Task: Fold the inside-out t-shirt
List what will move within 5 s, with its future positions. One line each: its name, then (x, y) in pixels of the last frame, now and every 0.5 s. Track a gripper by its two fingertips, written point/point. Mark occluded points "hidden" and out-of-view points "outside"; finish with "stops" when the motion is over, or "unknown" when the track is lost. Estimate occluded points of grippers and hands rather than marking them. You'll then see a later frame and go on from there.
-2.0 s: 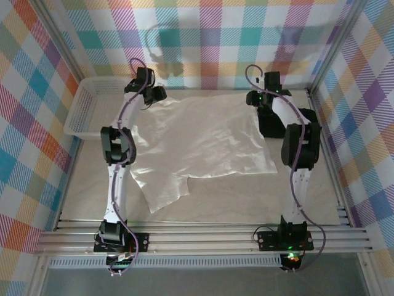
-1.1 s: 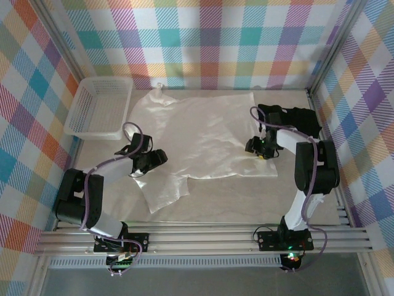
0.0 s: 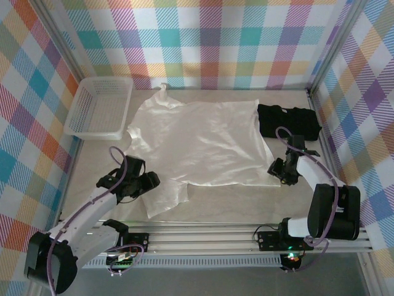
white t-shirt: (193, 148) (193, 148) (193, 148) (193, 149) (192, 148) (191, 148) (190, 149) (190, 147) (190, 142) (190, 138) (189, 135)
robot's left gripper: (143, 187)/(155, 181) (141, 206)/(154, 199) (142, 209)/(149, 205) (143, 208)/(143, 208) (143, 201)/(144, 201) (135, 188)/(135, 188) (132, 193)/(132, 193) (130, 188)/(130, 188) (129, 166)/(129, 166) (129, 153)/(129, 153) (128, 141)/(128, 141)
robot's right gripper: (271, 173)/(280, 179) (273, 181)/(282, 187) (276, 184)/(281, 187) (275, 183)/(275, 184) (274, 181)/(275, 181) (272, 181)/(273, 182) (272, 183)/(273, 184) (272, 180)/(273, 180) (269, 162)/(270, 163) (264, 149)/(265, 149) (265, 143)/(265, 143)

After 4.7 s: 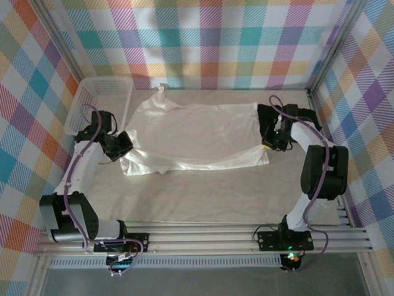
white t-shirt: (190, 136) (189, 134) (189, 133) (190, 131) (190, 131) (191, 132) (195, 141) (195, 147) stops
robot's left gripper: (129, 149)/(129, 149) (127, 141)/(127, 141) (128, 139)/(129, 139) (133, 126)/(133, 126) (133, 130)/(139, 123) (140, 156)/(147, 151) (142, 166)/(149, 161) (138, 169)/(145, 162) (135, 175)/(141, 168) stops
robot's right gripper: (264, 145)/(264, 145) (266, 143)/(266, 143) (265, 138)/(265, 138) (261, 136)/(263, 136) (252, 128)/(260, 131) (248, 152)/(256, 153) (258, 160)/(271, 164) (229, 156)/(242, 154) (171, 170)/(177, 158) (170, 167)/(172, 162) (173, 159)/(174, 158)

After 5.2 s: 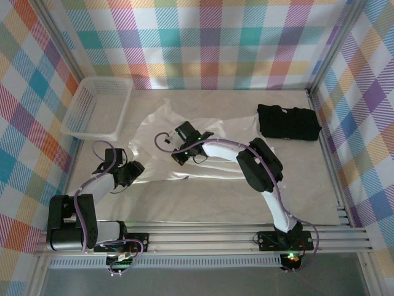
white t-shirt: (195, 147) (195, 147) (195, 148) (194, 151) (194, 161) stops
robot's left gripper: (134, 176)/(141, 170) (134, 176)/(141, 169) (132, 169)/(139, 162) (142, 171)/(150, 164) (130, 172)/(138, 165) (141, 137)/(149, 129) (147, 133)/(154, 126) (149, 130)/(156, 123) (154, 123)/(162, 117) (165, 116)/(173, 112) (169, 113)/(171, 112)
robot's right gripper: (175, 156)/(175, 155) (190, 135)/(197, 133) (224, 150)/(234, 149) (247, 166)/(256, 168) (249, 172)/(259, 176) (258, 130)/(267, 133) (257, 134)/(262, 136) (257, 133)/(258, 134) stops

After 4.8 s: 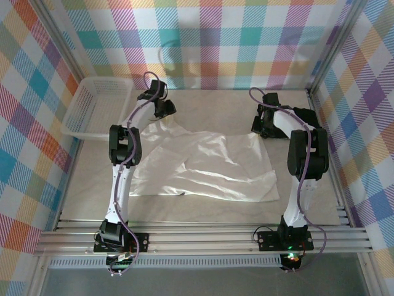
white t-shirt: (195, 163) (195, 164) (196, 165) (197, 167) (198, 171) stops
robot's left gripper: (168, 113)/(173, 111) (169, 110)/(169, 110) (159, 106)/(159, 106) (143, 129)/(143, 128) (141, 142)/(141, 142) (140, 158)/(140, 158) (142, 165)/(142, 165) (142, 166)/(142, 166) stops
robot's right gripper: (258, 131)/(258, 132) (260, 130)/(260, 130) (262, 129)/(263, 129) (269, 144)/(270, 144) (271, 155)/(271, 155) (272, 164)/(272, 164) (259, 160)/(268, 163) (236, 164)/(241, 164) (200, 169)/(211, 161) (155, 188)/(164, 170) (162, 175)/(169, 164)

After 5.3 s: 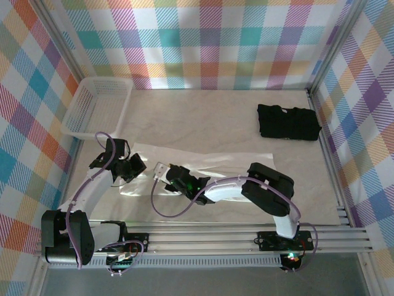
white t-shirt: (198, 174) (198, 174) (198, 175) (198, 175) (198, 175) (198, 175) (198, 174) (199, 174) (186, 170) (165, 167) (169, 168)
robot's left gripper: (143, 168)/(144, 168) (142, 179)/(146, 176) (136, 171)/(144, 164) (122, 166)/(136, 155) (128, 165)/(146, 155) (133, 166)/(151, 158) (142, 170)/(152, 166) (148, 167)/(148, 167) (135, 150)/(136, 150) (111, 137)/(112, 137) (146, 146)/(147, 146)
robot's right gripper: (165, 173)/(168, 168) (172, 186)/(174, 181) (171, 184)/(174, 177) (172, 186)/(176, 180) (178, 181)/(185, 173) (181, 183)/(188, 174) (181, 183)/(188, 174) (183, 177)/(191, 169) (203, 157)/(213, 152) (211, 156)/(222, 152) (220, 156)/(232, 154)

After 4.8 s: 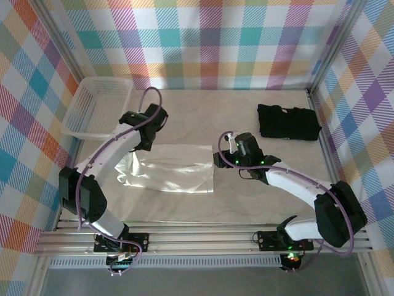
white t-shirt: (165, 168) (174, 168) (185, 170) (189, 170) stops
robot's left gripper: (132, 142)/(132, 142) (166, 149)/(167, 149) (188, 153)/(189, 154) (223, 159)/(233, 159) (174, 162)/(186, 159) (158, 167)/(170, 163) (188, 170)/(200, 169) (217, 181)/(227, 183) (165, 151)/(176, 148) (166, 183)/(177, 180) (192, 184)/(203, 185)
robot's right gripper: (215, 156)/(227, 153) (223, 156)/(235, 154) (229, 160)/(242, 159) (247, 158)/(261, 159) (209, 157)/(224, 152) (201, 153)/(216, 145) (224, 146)/(236, 145) (234, 145)/(244, 147) (209, 176)/(217, 175) (216, 175)/(224, 176) (204, 140)/(214, 141)

